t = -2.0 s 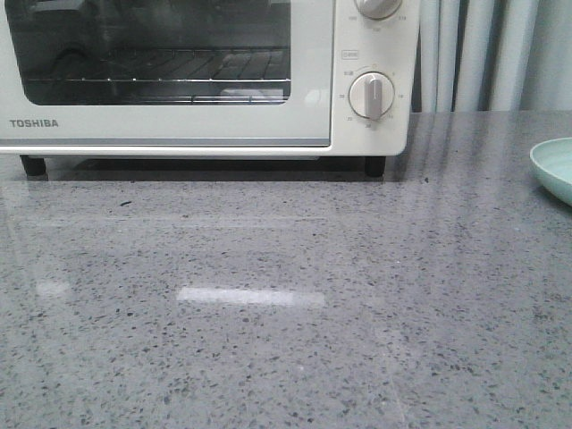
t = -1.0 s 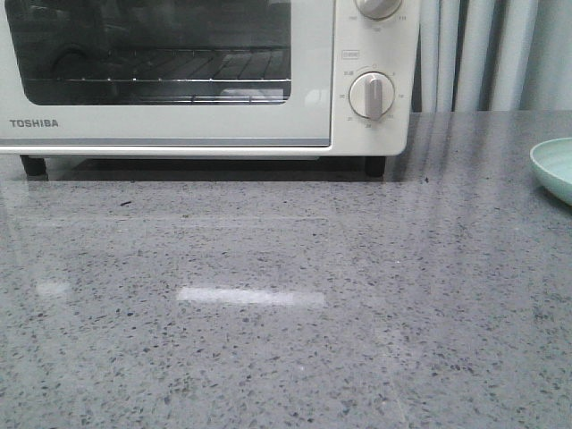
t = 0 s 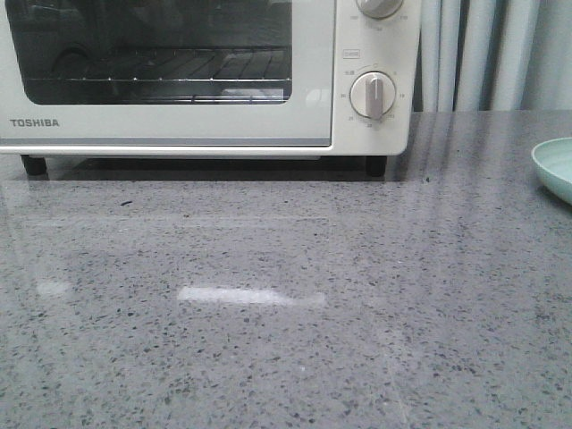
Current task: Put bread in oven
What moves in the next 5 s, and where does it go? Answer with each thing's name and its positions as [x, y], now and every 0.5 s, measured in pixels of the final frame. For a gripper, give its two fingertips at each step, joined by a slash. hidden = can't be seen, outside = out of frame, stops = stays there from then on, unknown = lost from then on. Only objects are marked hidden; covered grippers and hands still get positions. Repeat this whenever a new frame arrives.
oven door with glass window: [161, 64] [161, 64] [161, 64] [161, 64] [161, 64] [160, 122] [159, 181] [159, 192] stops
wire oven rack: [170, 75] [170, 75] [170, 75] [170, 75] [170, 75] [168, 83] [167, 91] stops

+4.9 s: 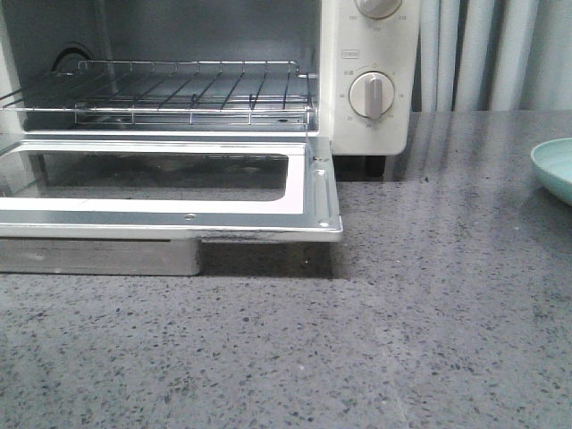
golden croissant bread: hidden [352, 63] [189, 35] [191, 61] [199, 66] [204, 69] stops
black robot gripper: outside [356, 18]/[384, 16] [189, 13]/[211, 9] [183, 54]/[211, 38] [157, 29]/[186, 16] [141, 14]/[171, 3] outside outside outside outside outside

